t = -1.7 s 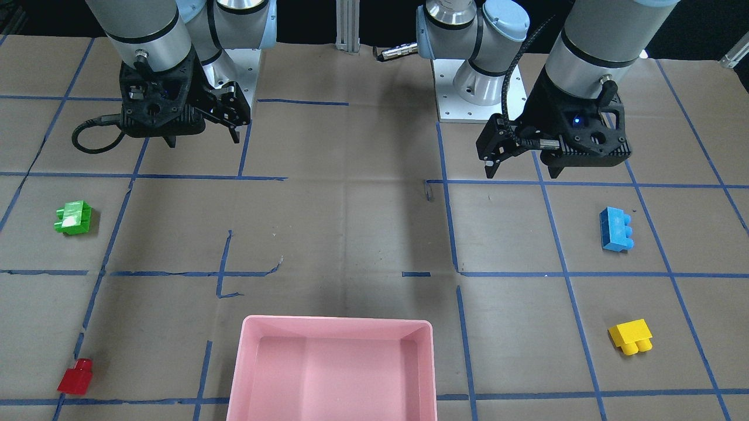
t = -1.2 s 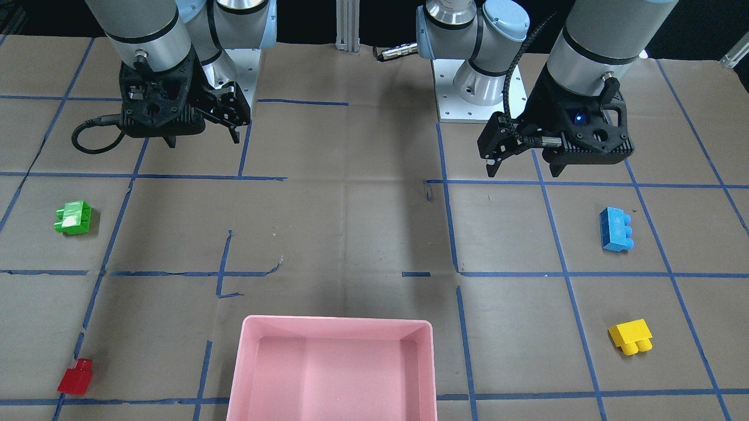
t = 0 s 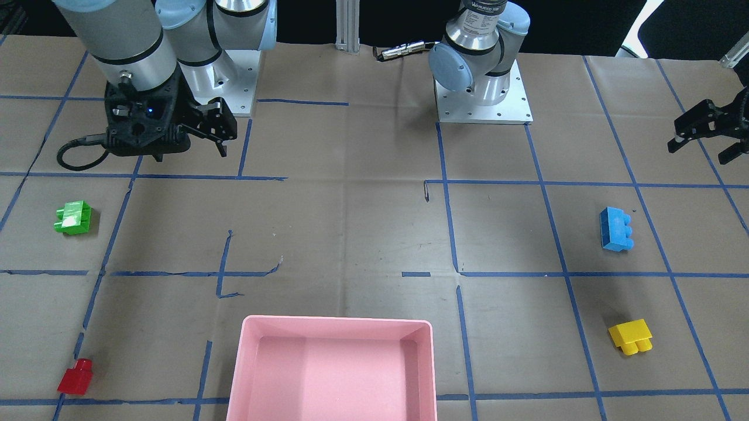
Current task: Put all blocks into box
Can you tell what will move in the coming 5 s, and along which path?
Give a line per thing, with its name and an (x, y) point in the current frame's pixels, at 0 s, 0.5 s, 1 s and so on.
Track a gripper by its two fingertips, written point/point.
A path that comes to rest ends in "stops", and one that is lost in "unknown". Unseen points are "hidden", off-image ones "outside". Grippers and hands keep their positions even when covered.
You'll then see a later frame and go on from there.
blue block: (617, 229) (617, 229) (617, 229) (617, 229) (617, 229) (617, 229) (617, 229) (624, 230) (630, 236) (620, 263) (610, 290)
robot's left gripper: (715, 163)/(668, 152) (722, 175)/(677, 162) (703, 214)/(660, 202) (663, 231)/(623, 219) (642, 238)/(605, 226) (634, 238)/(598, 226) (629, 239)/(597, 228) (627, 239)/(604, 231) (653, 240)/(627, 233) (703, 246)/(671, 239) (682, 280)/(647, 277)
robot's right gripper: (221, 149)/(162, 153) (160, 154)/(104, 160) (106, 155)/(52, 162) (57, 184)/(3, 187) (70, 199)/(22, 202) (82, 208)/(37, 211) (91, 210)/(48, 214) (88, 213)/(56, 215) (79, 213)/(50, 215) (57, 202)/(26, 204) (11, 175)/outside

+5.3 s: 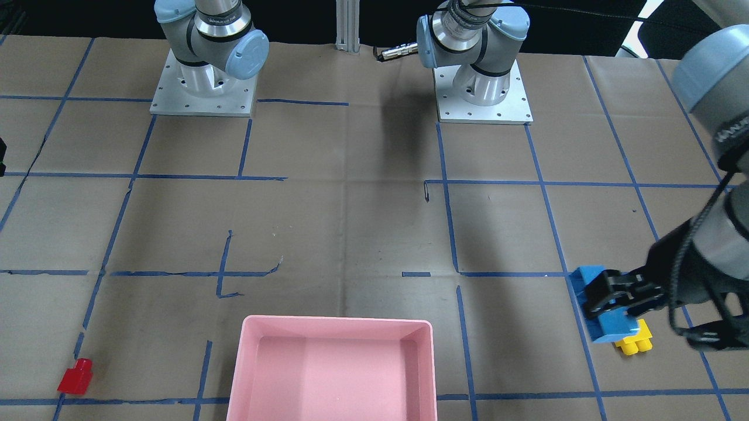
green block: hidden hidden hidden (153, 205) (182, 221) (248, 286) (305, 349) (308, 380) (310, 396) stops
blue block: (604, 305) (529, 333) (454, 361) (380, 389) stops
robot's left gripper: (628, 309)/(590, 309) (477, 343)/(439, 347) (413, 377)/(377, 381) (405, 387)/(362, 392) (478, 374)/(419, 383) (617, 340)/(560, 341) (708, 308)/(649, 290) (713, 305)/(665, 265) (704, 312)/(671, 265) (685, 347)/(653, 301) (655, 353)/(627, 311)
robot's right gripper: outside (29, 170)/outside (119, 188)/(77, 186) (188, 202)/(149, 200) (230, 230)/(192, 227) (295, 296)/(256, 293) (341, 353)/(303, 350) (349, 380)/(299, 380) (340, 382)/(280, 384) (242, 341)/(177, 346) (135, 307)/(71, 312)

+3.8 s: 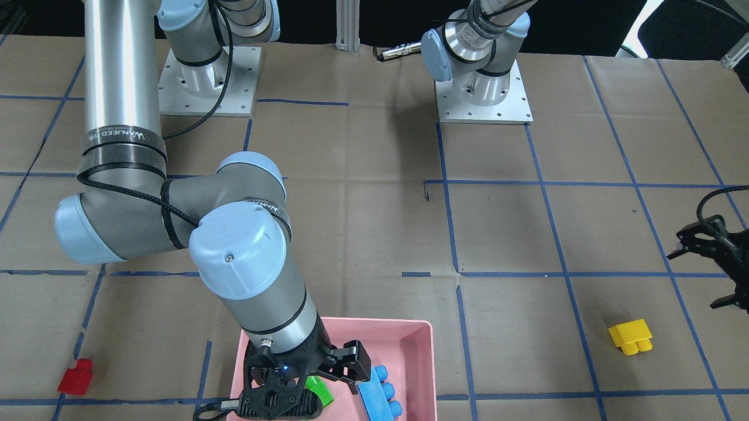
red block: (76, 377) (76, 377) (76, 377) (76, 377) (76, 377) (76, 377) (76, 377) (75, 377) (73, 374) (70, 348) (67, 323)
yellow block: (631, 337) (631, 337) (631, 337) (631, 337) (632, 336) (636, 337) (640, 340) (643, 342) (650, 345) (686, 357) (722, 369)
robot's left gripper: (708, 302)/(671, 257) (695, 333)/(663, 286) (669, 354)/(640, 309) (645, 351)/(618, 310) (639, 346)/(614, 306) (640, 348)/(615, 308) (642, 355)/(616, 315) (649, 358)/(622, 317) (647, 354)/(627, 325) (660, 357)/(648, 341) (721, 379)/(704, 360)
robot's right gripper: (350, 385)/(292, 386) (303, 366)/(241, 369) (180, 313)/(114, 319) (116, 320)/(55, 325) (112, 344)/(54, 347) (102, 359)/(48, 360) (99, 369)/(46, 370) (94, 375)/(45, 375) (84, 379)/(53, 379) (83, 373)/(63, 373) (79, 329)/(58, 328)

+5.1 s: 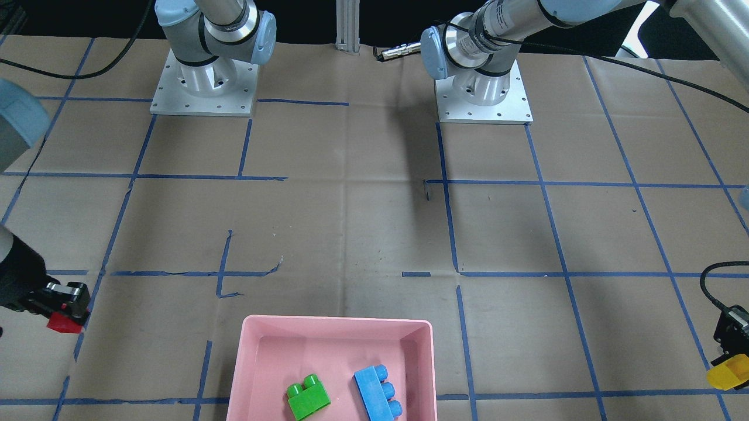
red block: (67, 317) (155, 336) (244, 356) (262, 377) (266, 371) (269, 363) stops
yellow block: (730, 372) (650, 378) (569, 384) (534, 383) (478, 386) (421, 390) (399, 389) (404, 384) stops
robot's left gripper: (730, 383)/(711, 363) (676, 388)/(655, 369) (577, 384)/(554, 372) (499, 372)/(476, 371) (452, 368)/(431, 372) (402, 380)/(382, 384) (395, 383)/(367, 391) (426, 359)/(369, 371) (514, 299)/(453, 302) (545, 220)/(486, 220) (546, 181)/(489, 179)
robot's right gripper: (83, 320)/(62, 318) (172, 310)/(152, 305) (254, 352)/(236, 347) (286, 390)/(266, 384) (301, 388)/(256, 377) (286, 382)/(236, 372) (215, 347)/(159, 343) (180, 264)/(120, 259) (200, 146)/(136, 141) (229, 95)/(165, 91) (235, 100)/(173, 97)

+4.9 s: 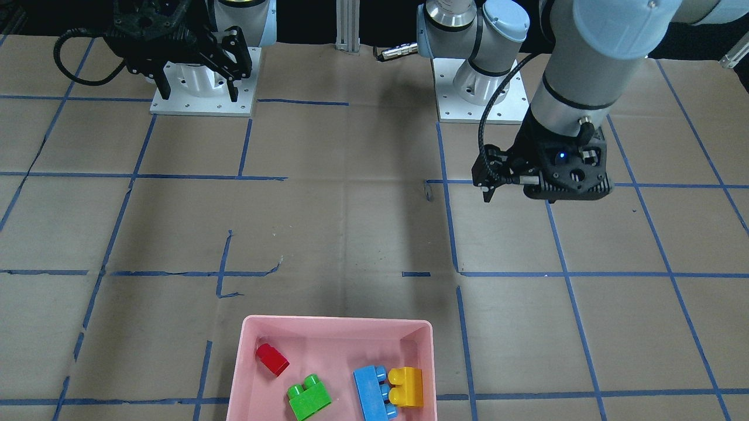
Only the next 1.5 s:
robot's left gripper: (546, 183)/(489, 181) (542, 172)/(486, 169) (542, 163)/(485, 160) (540, 164)/(484, 161)

